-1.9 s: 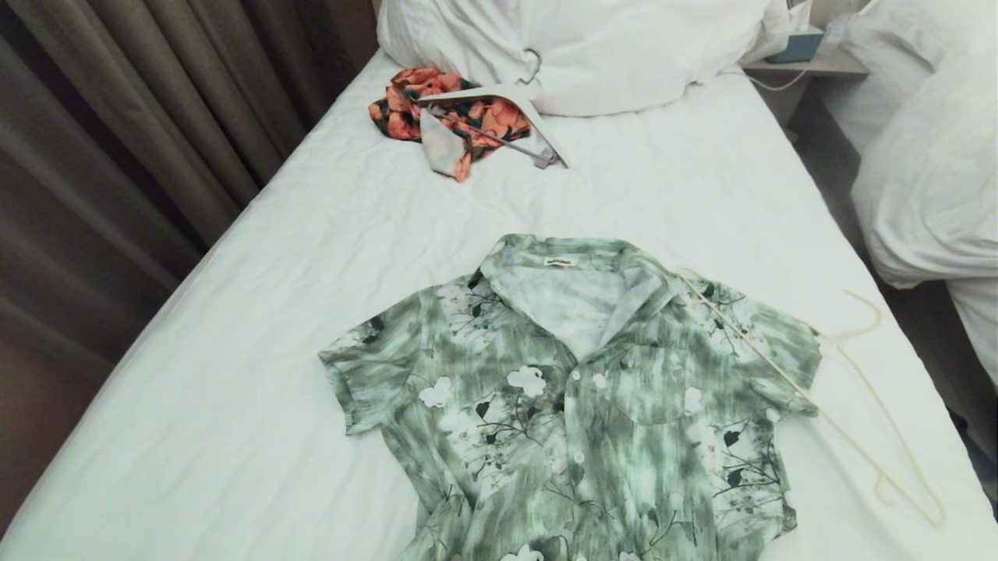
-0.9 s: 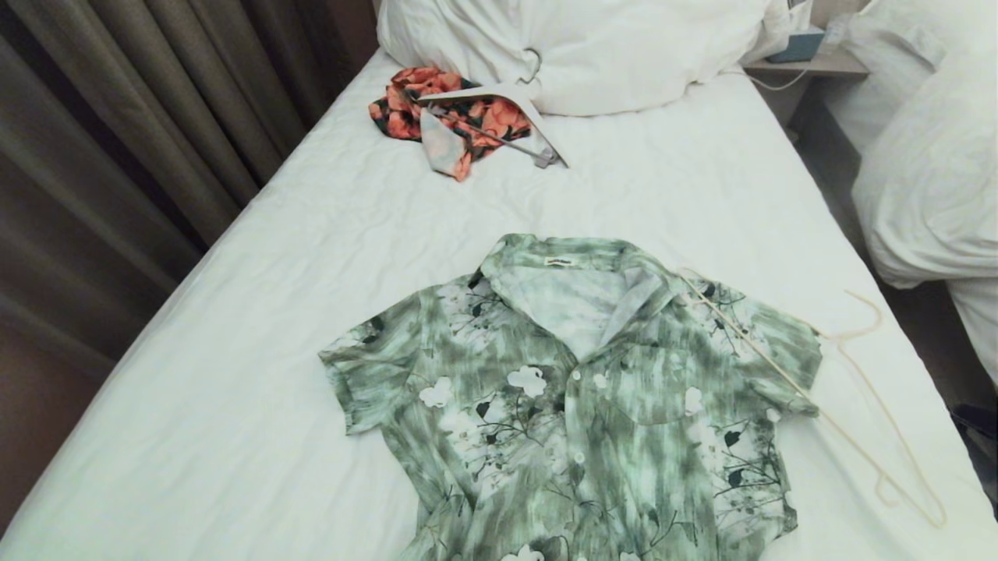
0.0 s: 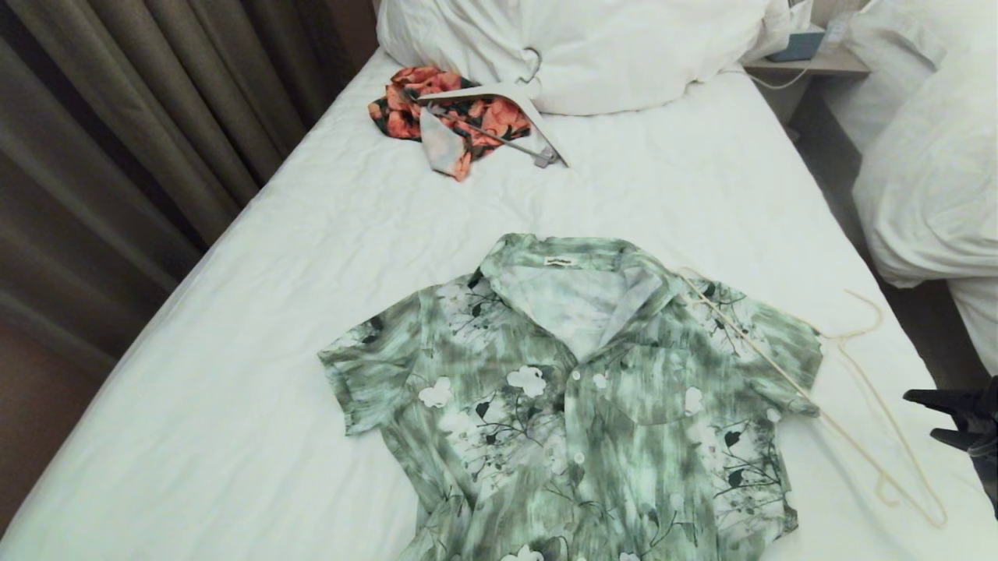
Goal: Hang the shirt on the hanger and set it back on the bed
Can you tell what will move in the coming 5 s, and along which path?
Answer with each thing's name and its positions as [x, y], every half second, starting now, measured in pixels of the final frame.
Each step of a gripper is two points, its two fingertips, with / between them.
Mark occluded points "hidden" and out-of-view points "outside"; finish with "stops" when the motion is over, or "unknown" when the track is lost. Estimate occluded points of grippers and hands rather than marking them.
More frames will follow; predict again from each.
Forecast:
cream wire hanger: [822, 386] [822, 386] [822, 386] [822, 386] [821, 386] [815, 378] [827, 344] [840, 311] [813, 294] [777, 291] [753, 309]
robot's right gripper: [909, 400]/[938, 435] [885, 379]/[908, 417] [881, 386]/[907, 423] [867, 386]/[882, 417] [849, 387]/[858, 414] [833, 384]/[841, 406] [853, 377]/[855, 382] [884, 327]/[884, 328] [906, 304]/[906, 304] [845, 326]/[843, 325] [857, 364]/[852, 361]

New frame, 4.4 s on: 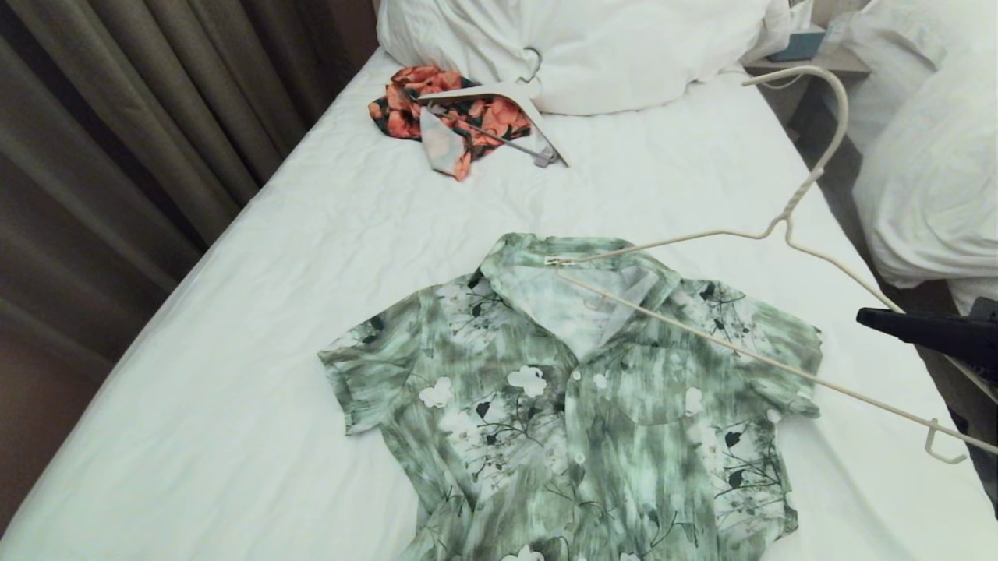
cream wire hanger: [784, 284] [752, 314] [758, 285] [763, 256] [767, 238] [767, 239] [756, 248] [750, 254] [730, 262] [718, 254] [705, 260]
robot's left gripper: outside outside outside [226, 515]/[227, 516] [421, 339]/[421, 339] [485, 304]/[502, 304] [475, 305]/[513, 305] [489, 291]/[535, 291] [485, 283]/[513, 281] [487, 282]/[488, 282] [487, 270]/[488, 270]
robot's right gripper: [857, 317]/[856, 315] [858, 363]/[853, 360] [861, 334]/[857, 331] [840, 291]/[837, 289] [835, 262]/[833, 262] [827, 259]/[826, 258] [814, 266]/[813, 265] [807, 272]/[806, 272] [795, 279]/[794, 278] [771, 277]/[770, 276] [769, 278]/[768, 277]

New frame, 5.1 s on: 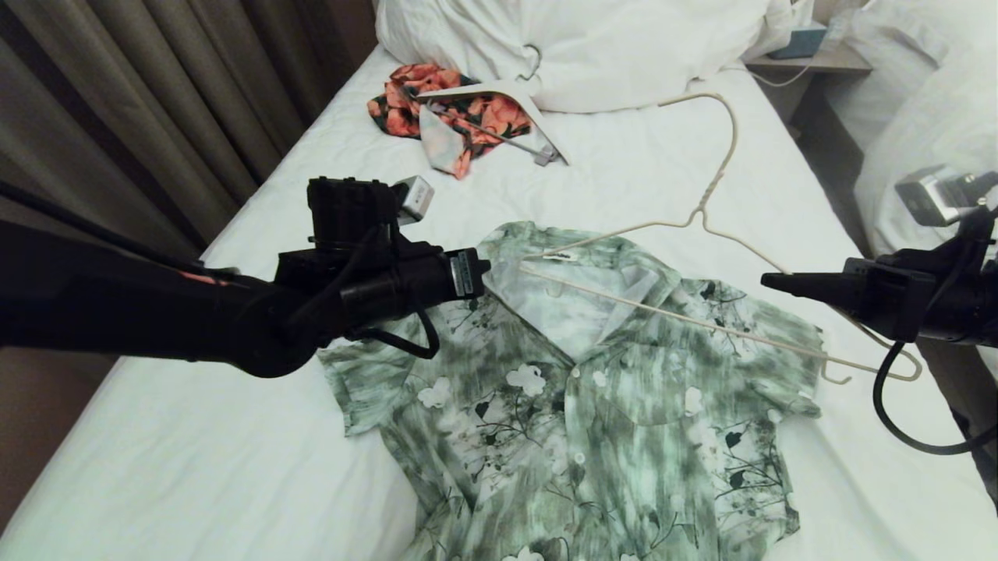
green floral shirt: [580, 402] [582, 401] [586, 400] [591, 398] [593, 395] [590, 394] [585, 393] [570, 391] [540, 388] [517, 396] [497, 408]
cream wire hanger: [703, 262] [668, 259] [642, 263] [619, 266] [609, 261] [601, 256] [592, 251] [561, 252] [516, 244] [480, 256] [449, 276]
robot's left gripper: [487, 268]/[488, 268] [526, 250]/[528, 250] [570, 233]/[572, 233] [656, 267]/[658, 267] [712, 294]/[714, 294] [693, 308]/[734, 318] [648, 334]/[762, 374] [591, 372]/[731, 444] [367, 351]/[424, 392] [133, 338]/[134, 340] [165, 316]/[193, 359]
robot's right gripper: [764, 280]/[763, 279] [730, 279]/[729, 279] [703, 289]/[702, 288] [685, 293]/[683, 292] [675, 296]/[674, 295] [672, 292]/[670, 290] [665, 286]/[663, 285] [645, 296]/[643, 294] [603, 295]/[601, 293] [573, 310]/[570, 308] [548, 350]/[546, 348]

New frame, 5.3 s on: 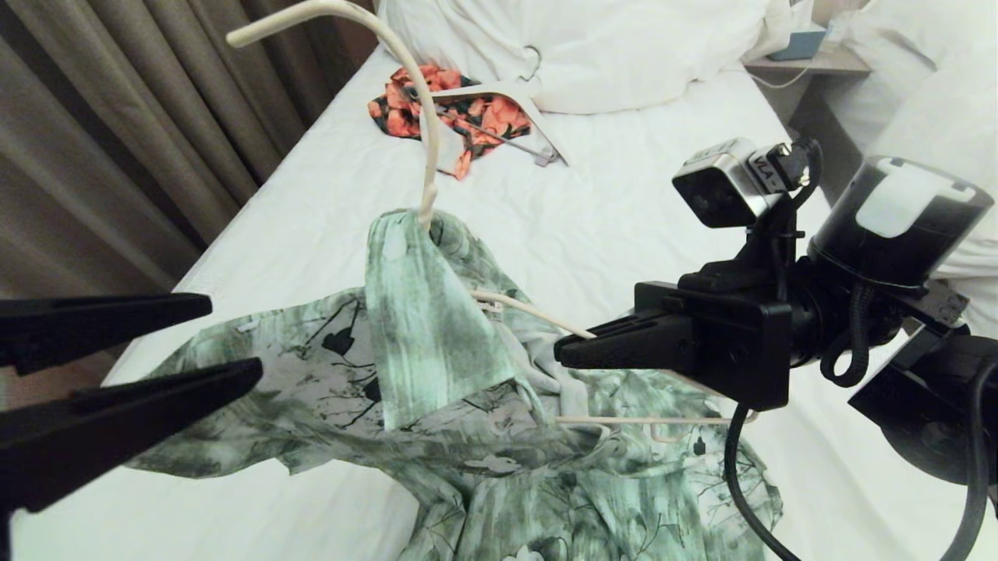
green floral shirt: [487, 415] [476, 416] [472, 418] [459, 453] [461, 454] [444, 440] [412, 410] [415, 388] [428, 388] [443, 389] [440, 385]
cream wire hanger: [432, 287] [422, 288] [419, 290] [417, 347] [431, 347] [425, 311] [380, 262] [360, 199] [382, 200] [407, 205] [403, 196]
robot's left gripper: [202, 309]/[253, 378] [308, 266]/[395, 349] [385, 290]/[471, 369] [428, 330]/[443, 345] [427, 323]/[442, 337] [421, 291]/[437, 304] [387, 256]/[402, 267] [384, 219]/[390, 222] [443, 238]/[449, 241] [439, 227]/[445, 230] [425, 208]/[431, 211]
robot's right gripper: [549, 356]/[547, 353] [546, 358]/[543, 356] [549, 357]/[546, 354] [551, 349]/[549, 347] [567, 352]/[546, 332] [671, 293]/[623, 279] [731, 246]/[731, 247] [696, 310]/[696, 310] [620, 304]/[621, 305] [562, 334]/[563, 335] [558, 344]/[559, 344]

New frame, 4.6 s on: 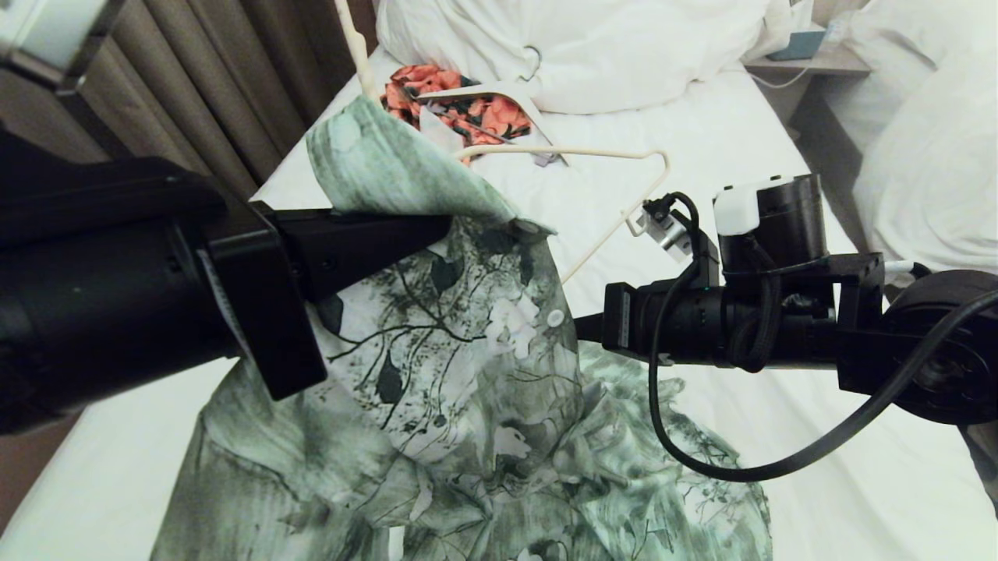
green floral shirt: [446, 390] [439, 383] [432, 377] [432, 378] [432, 379] [436, 380] [457, 388] [488, 404] [498, 422] [500, 434] [509, 436]
cream wire hanger: [412, 206] [401, 194] [390, 182] [387, 184] [386, 185] [389, 189] [407, 199] [441, 219] [459, 251] [466, 280] [479, 287]
robot's left gripper: [436, 223]/[442, 226] [422, 207]/[428, 210] [416, 203]/[422, 205] [415, 204]/[421, 206] [414, 202]/[421, 205] [414, 202]/[420, 205] [431, 219]/[437, 221] [462, 235]/[468, 236] [465, 280]/[470, 282] [476, 295]/[482, 297] [480, 276]/[486, 278]
robot's right gripper: [558, 335]/[559, 335] [558, 347]/[559, 347] [549, 340]/[577, 348] [533, 339]/[583, 358] [512, 349]/[561, 365] [541, 357]/[542, 357] [598, 331]/[599, 332] [639, 313]/[640, 314] [668, 293]/[669, 293] stops

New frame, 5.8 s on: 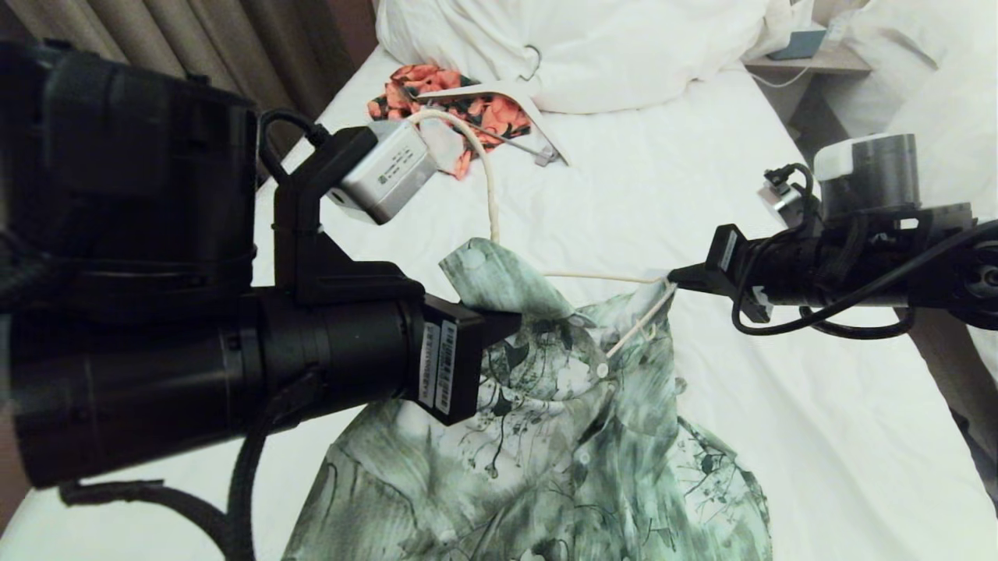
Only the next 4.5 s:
green floral shirt: [524, 439] [524, 438] [523, 436] [519, 432] [513, 439] [511, 438] [509, 433] [507, 430] stops
cream wire hanger: [501, 299] [499, 301] [495, 298] [488, 291] [488, 291] [485, 283] [481, 271] [477, 262] [470, 258] [465, 256]
robot's left gripper: [508, 322]/[514, 324] [503, 319]/[509, 322] [505, 322]/[511, 325] [497, 317]/[503, 319] [497, 315]/[502, 318] [495, 297]/[501, 299] [490, 290]/[496, 292] [487, 287]/[493, 290] [482, 282]/[487, 284] [478, 278]/[484, 280]
robot's right gripper: [671, 280]/[672, 281] [675, 280]/[676, 281] [668, 257]/[669, 258] [650, 247]/[651, 248] [662, 249]/[663, 250] [695, 341]/[709, 347] [643, 346]/[692, 351] [611, 337]/[669, 338] [601, 334]/[641, 334] [607, 316]/[608, 316]

